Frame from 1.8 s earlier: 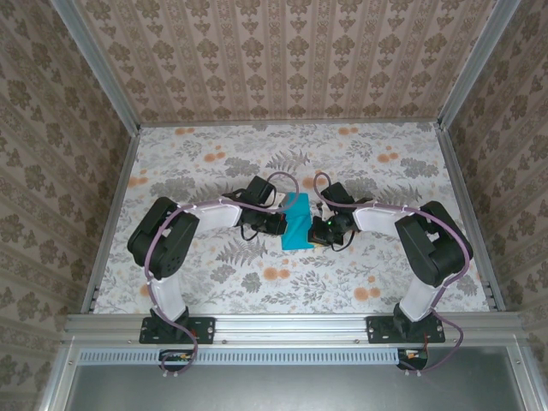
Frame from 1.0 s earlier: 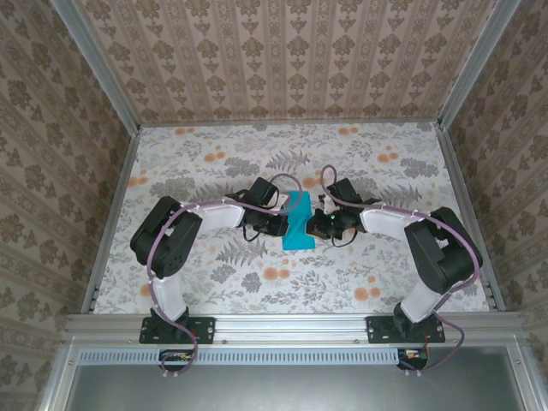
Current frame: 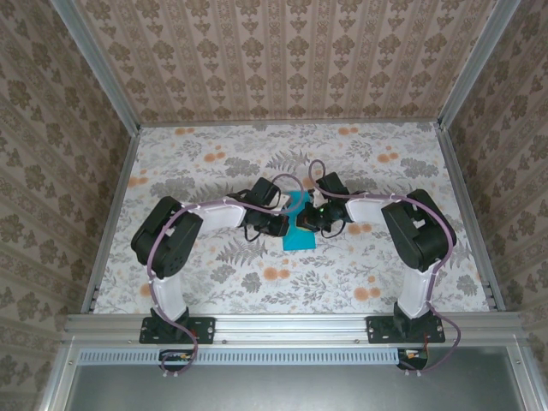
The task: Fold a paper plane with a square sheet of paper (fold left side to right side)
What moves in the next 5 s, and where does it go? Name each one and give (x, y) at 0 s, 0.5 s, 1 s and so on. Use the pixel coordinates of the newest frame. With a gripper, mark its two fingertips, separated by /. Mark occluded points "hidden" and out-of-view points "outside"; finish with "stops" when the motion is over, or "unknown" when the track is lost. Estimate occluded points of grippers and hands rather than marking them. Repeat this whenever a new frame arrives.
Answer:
blue folded paper: (297, 220) (298, 221) (298, 221) (299, 221) (299, 222) (299, 222) (299, 222) (301, 222) (301, 223) (301, 223) (308, 223)
robot's left gripper: (285, 231)/(285, 231) (282, 231)/(285, 232) (288, 230)/(292, 231) (293, 242)/(296, 243) (289, 245)/(291, 245) (280, 252)/(280, 252) (287, 240)/(288, 240) (285, 244)/(287, 244) stops
robot's right gripper: (296, 226)/(297, 226) (299, 228)/(299, 228) (299, 228)/(300, 228) (299, 228)/(300, 228) (299, 228)/(300, 229) (300, 229)/(300, 229) (300, 229)/(300, 229) (301, 230)/(302, 230) (298, 235)/(298, 235) stops

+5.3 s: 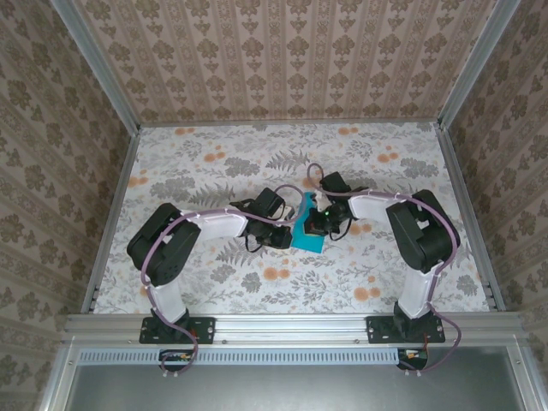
robot's left gripper: (285, 244)/(287, 244) (285, 240)/(288, 241) (294, 238)/(297, 239) (290, 240)/(293, 241) (291, 241)/(293, 242) (290, 241)/(293, 242) (290, 241)/(293, 242) (290, 241)/(293, 242) (290, 241)/(293, 242) (291, 240)/(294, 241) (301, 236)/(304, 237)
robot's right gripper: (306, 233)/(306, 233) (310, 231)/(310, 231) (303, 236)/(304, 236) (303, 236)/(303, 236) (303, 233)/(303, 233) (306, 238)/(306, 238) (312, 236)/(312, 236) (323, 230)/(323, 230) (326, 223)/(326, 224) (309, 234)/(309, 234) (309, 235)/(309, 235)

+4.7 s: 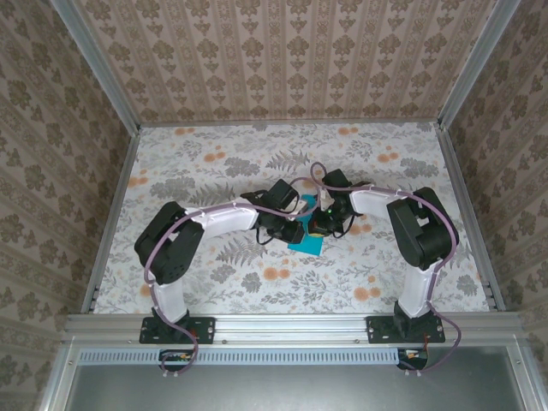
blue folded paper: (310, 224) (310, 224) (310, 224) (311, 224) (311, 224) (312, 224) (311, 224) (311, 223) (311, 221) (306, 188) (292, 169)
robot's left gripper: (296, 238)/(299, 239) (299, 238)/(301, 238) (298, 244)/(299, 244) (294, 242)/(294, 242) (286, 242)/(286, 242) (275, 238)/(279, 238) (295, 223)/(303, 224) (295, 220)/(296, 221) (291, 218)/(295, 218) (250, 190)/(266, 186) (265, 174)/(272, 173)
robot's right gripper: (309, 234)/(309, 235) (309, 235)/(310, 235) (310, 234)/(310, 234) (310, 234)/(310, 234) (310, 235)/(310, 235) (312, 228)/(315, 229) (327, 223)/(341, 227) (319, 222)/(333, 227) (308, 222)/(311, 223) (311, 192)/(311, 192) (294, 173)/(294, 173)

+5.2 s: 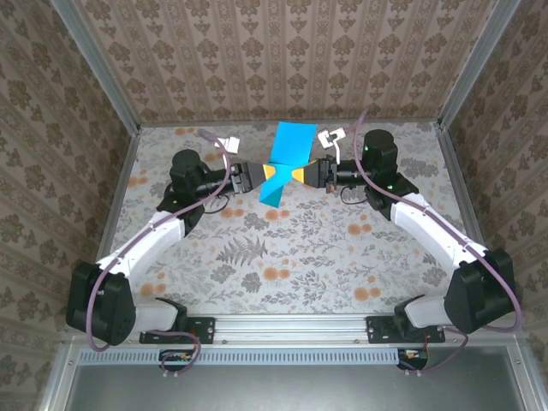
blue folded paper: (286, 165) (286, 166) (285, 166) (285, 171) (268, 186) (259, 207) (263, 228) (268, 227) stops
robot's left gripper: (269, 171)/(274, 171) (271, 166)/(272, 166) (269, 167)/(270, 167) (270, 171)/(270, 171) (266, 183)/(266, 183) (246, 209)/(246, 209) (272, 221)/(272, 221) (290, 219)/(300, 220) (242, 213)/(256, 208) (238, 225)/(252, 218) (244, 229)/(257, 222)
robot's right gripper: (293, 173)/(293, 173) (293, 174)/(293, 174) (293, 178)/(294, 177) (292, 179)/(293, 179) (322, 180)/(337, 179) (365, 191)/(398, 197) (368, 197)/(401, 203) (353, 202)/(384, 207) (304, 211)/(322, 215) (270, 201)/(285, 204) (270, 205)/(284, 208)

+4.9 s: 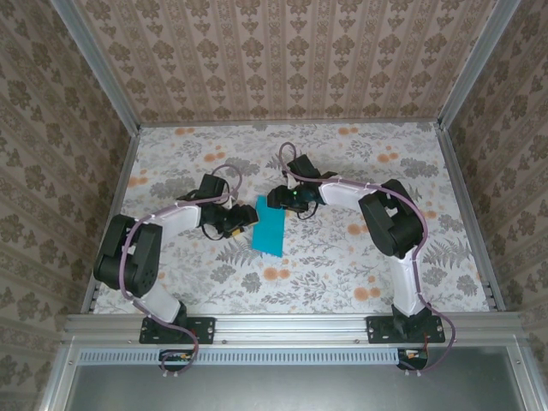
blue folded paper: (270, 226) (270, 227) (272, 228) (276, 229) (280, 230) (282, 233) stops
robot's left gripper: (243, 229)/(256, 222) (253, 227)/(258, 224) (261, 226)/(261, 226) (270, 229)/(270, 229) (270, 230)/(270, 230) (263, 222)/(269, 218) (280, 213)/(281, 213) (285, 220)/(285, 220) stops
robot's right gripper: (270, 205)/(283, 207) (270, 206)/(284, 208) (285, 209)/(303, 206) (274, 266)/(290, 244) (270, 251)/(274, 245) (278, 255)/(278, 255) (275, 254)/(276, 254) (281, 246)/(281, 246) (290, 242)/(290, 242) (294, 240)/(294, 240) (294, 241)/(294, 241)

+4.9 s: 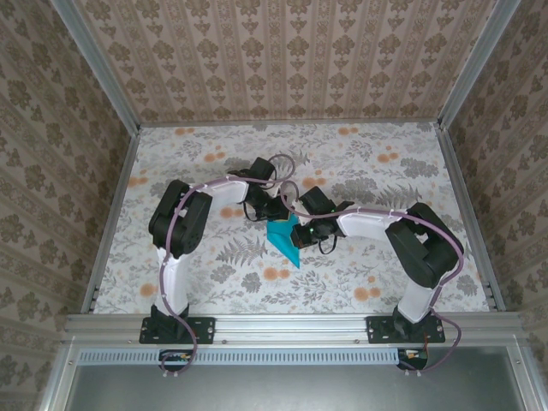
robot's left gripper: (287, 220)/(287, 220) (287, 220)/(287, 220) (287, 220)/(287, 220) (287, 220)/(287, 220) (285, 219)/(289, 219) (266, 200)/(268, 199) (284, 234)/(285, 234) (280, 243)/(280, 243) stops
robot's right gripper: (294, 241)/(294, 241) (294, 241)/(294, 241) (293, 240)/(293, 240) (293, 240)/(293, 240) (292, 241)/(292, 241) (292, 241)/(292, 241) (292, 241)/(292, 241) (292, 241)/(292, 241) (292, 241)/(292, 241) (293, 229)/(301, 228) (289, 255)/(291, 255)

